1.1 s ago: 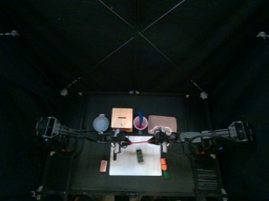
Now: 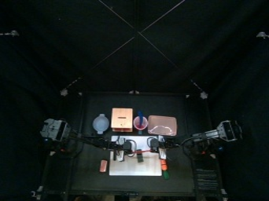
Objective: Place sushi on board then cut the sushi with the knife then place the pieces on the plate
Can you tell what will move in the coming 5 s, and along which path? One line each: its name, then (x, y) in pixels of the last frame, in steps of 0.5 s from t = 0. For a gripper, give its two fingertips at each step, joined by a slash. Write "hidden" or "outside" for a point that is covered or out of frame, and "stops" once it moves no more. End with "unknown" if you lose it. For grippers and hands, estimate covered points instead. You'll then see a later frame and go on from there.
dark green sushi piece: (139, 151) (139, 151) (139, 151) (139, 151) (139, 149) (138, 145) stops

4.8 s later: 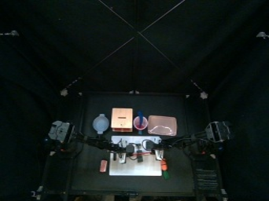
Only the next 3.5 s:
red plastic knife: (143, 154) (143, 153) (143, 155) (143, 157) (143, 158) (143, 160) (143, 162) (146, 158)
dark green sushi piece: (140, 160) (140, 160) (140, 160) (140, 160) (140, 161) (140, 163) (140, 165) (140, 166)
left gripper: (134, 154)/(134, 155) (134, 154)/(134, 156) (134, 156)/(134, 158) (134, 158)/(134, 160) (134, 158)/(134, 160) (134, 160)/(134, 161) (134, 162)/(134, 164) (137, 156)/(136, 163)
right gripper: (150, 152)/(150, 154) (150, 152)/(150, 153) (150, 153)/(150, 155) (150, 155)/(150, 157) (150, 156)/(150, 158) (150, 159)/(150, 160) (150, 160)/(150, 162) (154, 157)/(154, 158)

